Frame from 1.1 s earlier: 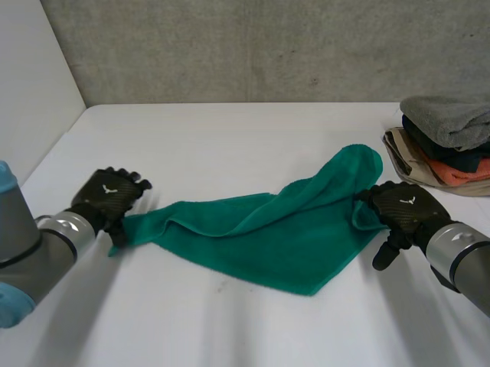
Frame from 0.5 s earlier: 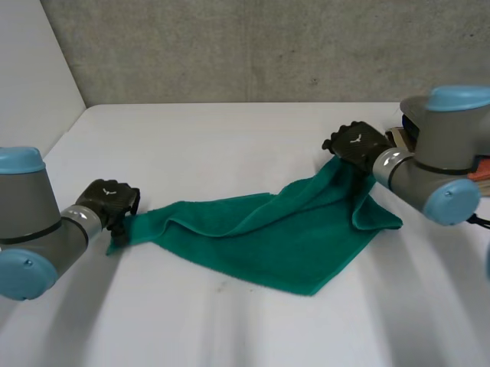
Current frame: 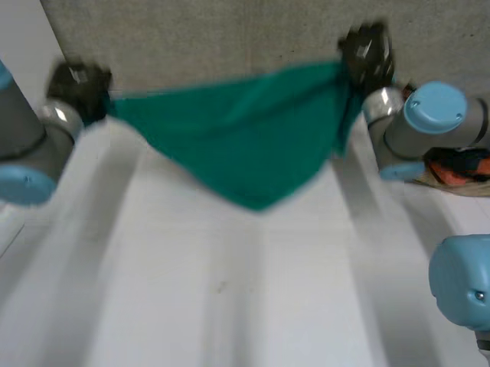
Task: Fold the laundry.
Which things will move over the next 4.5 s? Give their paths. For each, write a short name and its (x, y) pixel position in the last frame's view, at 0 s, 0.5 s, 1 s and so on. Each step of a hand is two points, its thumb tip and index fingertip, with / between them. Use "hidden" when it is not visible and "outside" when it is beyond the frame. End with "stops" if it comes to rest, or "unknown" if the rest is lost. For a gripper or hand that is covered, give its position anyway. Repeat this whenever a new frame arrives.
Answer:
green towel: (247, 128) (245, 101) (246, 187) (243, 188) (242, 186) (243, 191) (248, 205) (243, 171) (238, 138) (243, 201)
left robot hand: (100, 115)/(106, 105) (104, 101)/(109, 90) (122, 181)/(129, 168) (121, 157)/(127, 143) (113, 154)/(119, 140) (109, 171)/(115, 158) (102, 225)/(111, 211) (101, 187)/(109, 174) (101, 148)/(107, 137) (84, 238)/(99, 220)
right robot hand: (357, 89)/(349, 76) (373, 124)/(360, 87) (370, 205)/(346, 160) (334, 192)/(315, 167) (333, 183)/(323, 173) (345, 200)/(333, 187) (396, 246)/(379, 233) (386, 197)/(374, 184) (376, 148)/(369, 135) (408, 234)/(390, 219)

